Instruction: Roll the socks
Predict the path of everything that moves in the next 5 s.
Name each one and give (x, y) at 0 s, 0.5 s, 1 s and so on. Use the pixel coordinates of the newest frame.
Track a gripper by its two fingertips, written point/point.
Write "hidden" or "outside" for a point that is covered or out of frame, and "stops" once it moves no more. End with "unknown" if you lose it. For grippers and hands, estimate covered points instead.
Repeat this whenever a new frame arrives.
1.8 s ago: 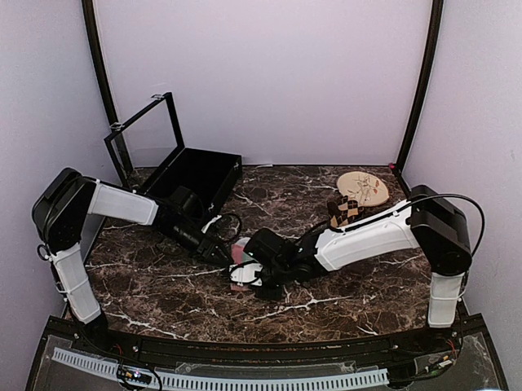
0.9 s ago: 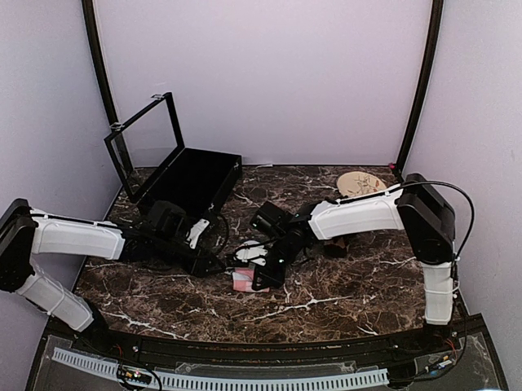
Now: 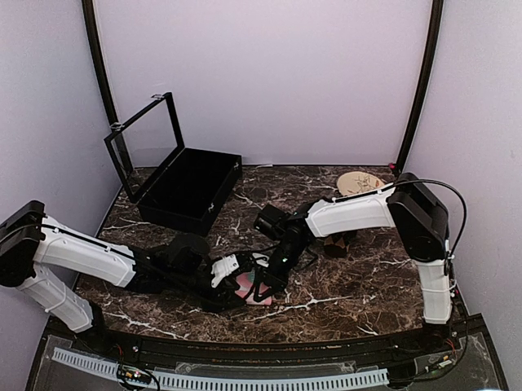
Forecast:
robot's left gripper: (239, 288)/(245, 303) (244, 287)/(248, 303) (249, 292)/(251, 306) (249, 291)/(253, 306) (254, 295)/(255, 301) (254, 296)/(255, 300) (252, 295)/(253, 299) (251, 295)/(252, 298) (247, 295)/(248, 297) (246, 298)/(247, 300) (242, 303)/(242, 304)
robot's right gripper: (257, 300)/(257, 299) (257, 301)/(257, 300) (258, 301)/(258, 300) (259, 301)/(259, 301) (262, 302)/(262, 301) (262, 302)/(263, 299) (261, 300)/(263, 296) (268, 296)/(270, 293) (272, 293)/(275, 289) (280, 282)/(284, 276) (271, 297)/(274, 287)

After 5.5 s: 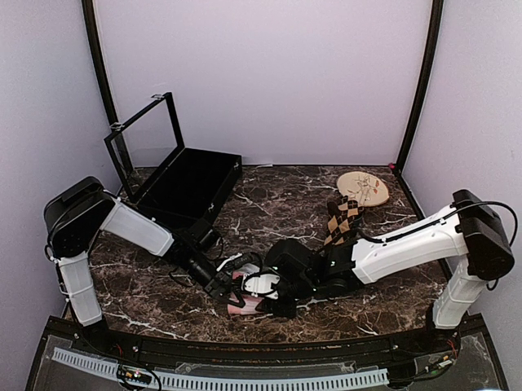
robot's left gripper: (242, 305)/(242, 306) (241, 306)/(242, 306) (241, 306)/(242, 306) (238, 299)/(240, 299) (229, 286)/(235, 287) (215, 273)/(223, 276) (215, 268)/(222, 276) (224, 284)/(230, 296) (234, 293)/(239, 308) (239, 301)/(241, 315) (241, 306)/(243, 313)
robot's right gripper: (257, 311)/(259, 297) (256, 316)/(258, 303) (255, 313)/(256, 306) (254, 309)/(254, 306) (255, 307)/(256, 304) (253, 306)/(253, 304) (250, 304)/(250, 302) (252, 309)/(253, 308) stops

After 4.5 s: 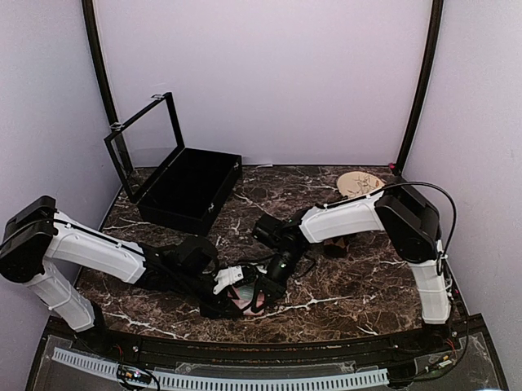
robot's left gripper: (239, 301)/(241, 315) (241, 306)/(243, 313) (240, 306)/(242, 311) (238, 304)/(239, 308) (239, 309)/(240, 312) stops
robot's right gripper: (254, 310)/(254, 309) (255, 310)/(256, 309) (254, 310)/(256, 305) (261, 301)/(264, 296) (270, 292)/(274, 286) (273, 296)/(277, 286) (265, 310)/(268, 294) (252, 316)/(254, 299) (252, 320)/(254, 303) (251, 317)/(252, 307) (249, 314)/(249, 309)

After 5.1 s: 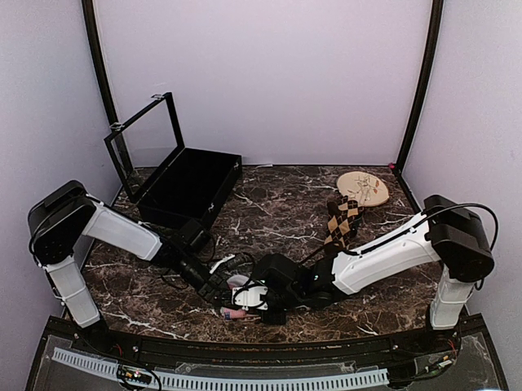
robot's left gripper: (234, 304)/(237, 306) (221, 282)/(227, 286) (206, 270)/(213, 276) (213, 278)/(220, 286) (216, 283)/(222, 294) (226, 294)/(232, 308) (232, 295)/(237, 310) (240, 301)/(243, 315) (247, 307)/(248, 314) (248, 307)/(250, 313) (246, 306)/(249, 310)
robot's right gripper: (249, 314)/(249, 309) (245, 314)/(246, 310) (244, 312)/(245, 308) (244, 310)/(244, 307) (245, 308)/(245, 306) (246, 307)/(247, 306) (248, 308)/(249, 307) (252, 309)/(252, 308) (256, 309)/(257, 308) (257, 307)/(260, 305) (262, 292)/(265, 289)

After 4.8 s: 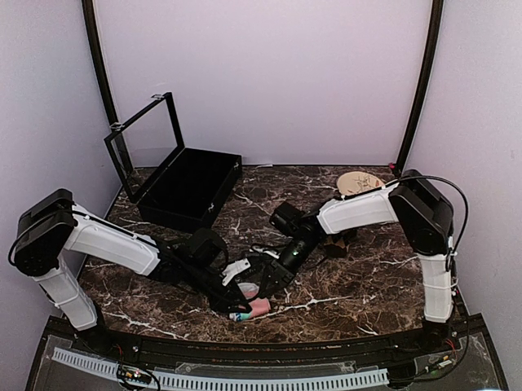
pink and teal sock: (249, 302) (245, 302) (242, 302) (240, 304) (238, 307) (236, 310) (235, 312) (235, 312) (235, 313) stops
robot's left gripper: (247, 306)/(249, 310) (243, 305)/(246, 309) (240, 304)/(242, 306) (237, 310)/(238, 310) (235, 311)/(236, 311) (234, 313)/(234, 312) (234, 315)/(234, 315) (233, 315)/(234, 314) (228, 300)/(231, 301) (217, 290)/(221, 291) (211, 301)/(211, 301)
robot's right gripper: (260, 296)/(263, 293) (263, 286)/(266, 282) (267, 291)/(271, 281) (263, 299)/(267, 282) (246, 315)/(248, 294) (247, 322)/(246, 301) (248, 320)/(247, 304) (247, 318)/(246, 312) (246, 319)/(245, 314) (246, 319)/(246, 313) (244, 315)/(244, 310)

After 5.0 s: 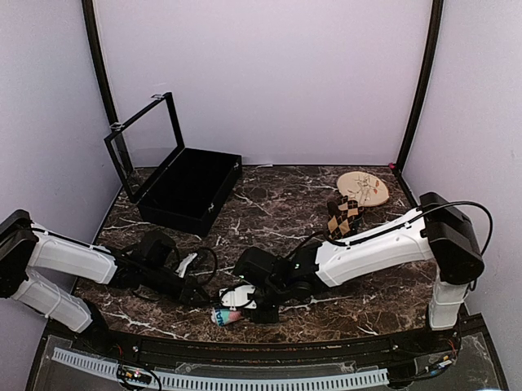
pink and teal sock: (231, 314) (231, 314) (234, 309) (236, 304) (238, 300) (237, 300) (238, 300) (238, 301) (241, 302) (244, 303) (247, 304)
robot's left gripper: (211, 301)/(211, 301) (216, 311)/(216, 311) (231, 304)/(232, 304) (231, 285)/(232, 285) (205, 263)/(213, 265) (210, 276)/(219, 284) (217, 286)/(225, 301) (232, 293)/(237, 313) (242, 296)/(244, 318) (244, 295)/(246, 316) (250, 295)/(252, 316)
robot's right gripper: (244, 315)/(244, 310) (244, 316)/(245, 312) (249, 315)/(250, 310) (248, 313)/(250, 309) (249, 309)/(251, 307) (247, 310)/(249, 307) (248, 310)/(250, 308) (248, 310)/(250, 308) (249, 311)/(252, 309) (251, 311)/(253, 310) (256, 311)/(258, 310)

